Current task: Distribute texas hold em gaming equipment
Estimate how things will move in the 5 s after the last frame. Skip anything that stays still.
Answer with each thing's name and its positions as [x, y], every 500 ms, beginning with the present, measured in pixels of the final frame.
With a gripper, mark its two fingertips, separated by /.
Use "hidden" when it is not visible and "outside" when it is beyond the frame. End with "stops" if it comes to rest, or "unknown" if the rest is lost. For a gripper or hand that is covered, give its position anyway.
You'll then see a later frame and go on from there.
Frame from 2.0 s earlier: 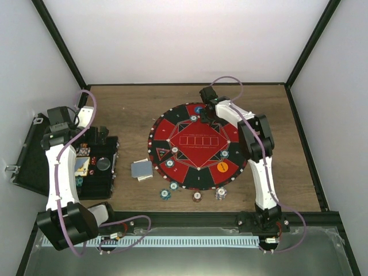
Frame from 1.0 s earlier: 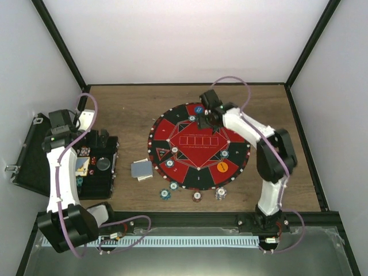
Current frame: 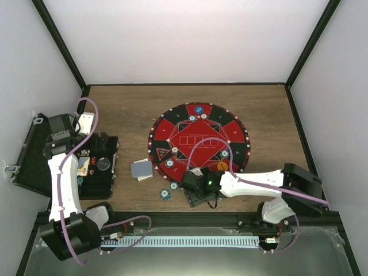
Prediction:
robot's right gripper: [190, 199]/[204, 192] [193, 199]/[202, 195] [194, 199]/[202, 195] [197, 175]/[206, 173] [228, 149]/[237, 150] [225, 140]/[233, 141] [224, 141]/[232, 142] [226, 146]/[234, 147] [219, 144]/[236, 145] [204, 174]/[223, 173] [213, 192]/[231, 192]

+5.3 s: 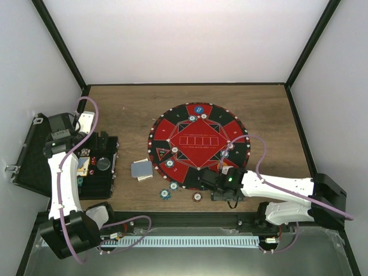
robot's right gripper: [216, 193]/[233, 193] [213, 191]/[228, 191] [214, 193]/[227, 192] [216, 193]/[226, 192] [199, 175]/[209, 174] [180, 170]/[189, 167] [177, 165]/[185, 163] [174, 165]/[185, 161] [182, 160]/[198, 155] [210, 182]/[229, 181] [214, 190]/[230, 190]

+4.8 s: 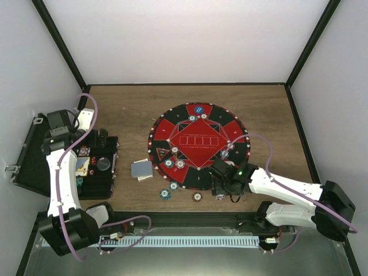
purple and white poker chip: [221, 193] hidden hidden hidden hidden hidden hidden hidden [214, 115] stops
robot's right gripper: [214, 189]/[231, 189] [212, 191]/[228, 191] [213, 193]/[227, 193] [216, 193]/[225, 193] [211, 184]/[220, 183] [206, 128]/[215, 128] [211, 116]/[218, 117] [210, 115]/[218, 115] [209, 113]/[221, 113] [208, 135]/[223, 135] [210, 184]/[226, 183]

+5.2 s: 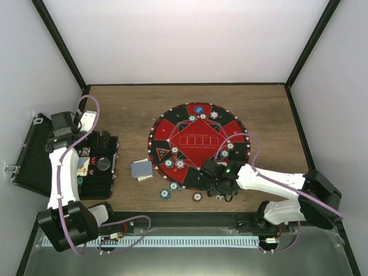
purple and white poker chip: [220, 194] hidden hidden hidden hidden hidden hidden hidden [238, 135] hidden hidden
robot's left gripper: [88, 131]/[109, 135] [88, 131]/[109, 135] [88, 132]/[109, 136] [88, 132]/[109, 136] [88, 132]/[109, 136] [88, 131]/[109, 136] [89, 133]/[110, 138] [94, 136]/[113, 145] [108, 143]/[121, 159] [132, 155]/[138, 174] [132, 157]/[135, 177]
robot's right gripper: [211, 191]/[226, 190] [215, 196]/[229, 196] [215, 195]/[224, 195] [213, 192]/[222, 192] [216, 158]/[225, 159] [234, 137]/[242, 139] [234, 135]/[242, 136] [232, 132]/[248, 135] [220, 130]/[241, 132] [210, 134]/[231, 135] [204, 141]/[224, 140]

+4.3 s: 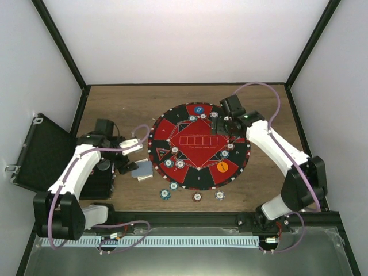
robot's left gripper: [130, 149]/[137, 168] [132, 158]/[136, 177] [133, 157]/[136, 177] [135, 158]/[137, 178] [136, 159]/[137, 179] [136, 159]/[138, 179] [133, 158]/[135, 178] [133, 159]/[135, 179] [134, 160]/[136, 179] [134, 162]/[137, 179] [135, 165]/[137, 178]
robot's right gripper: [213, 128]/[234, 129] [205, 141]/[226, 140] [202, 141]/[223, 140] [202, 141]/[222, 141] [200, 141]/[221, 141] [198, 142]/[219, 141] [197, 142]/[217, 141] [196, 142]/[217, 142] [196, 142]/[216, 142] [195, 144]/[214, 143] [195, 144]/[211, 144]

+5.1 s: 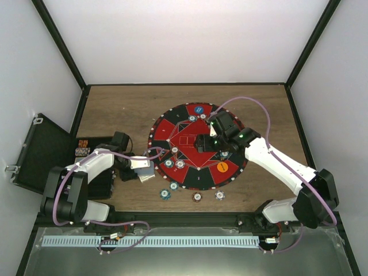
blue-backed deck of cards: [143, 168] [143, 167] [143, 167] [145, 161] [148, 155] [148, 153] [147, 155] stops
robot's left gripper: [135, 165]/[137, 178] [135, 164]/[137, 177] [134, 163]/[136, 176] [136, 161]/[138, 173] [141, 150]/[143, 163] [140, 151]/[142, 164] [139, 153]/[141, 166] [139, 153]/[141, 166] [139, 153]/[141, 166] [139, 150]/[141, 163] [139, 144]/[144, 165]
robot's right gripper: [194, 145]/[210, 144] [189, 146]/[204, 145] [188, 148]/[202, 148] [183, 152]/[195, 153] [165, 158]/[174, 160] [157, 158]/[164, 161] [152, 156]/[158, 160] [157, 158]/[164, 161] [149, 154]/[155, 157] [145, 158]/[147, 159] [147, 161]/[149, 162]

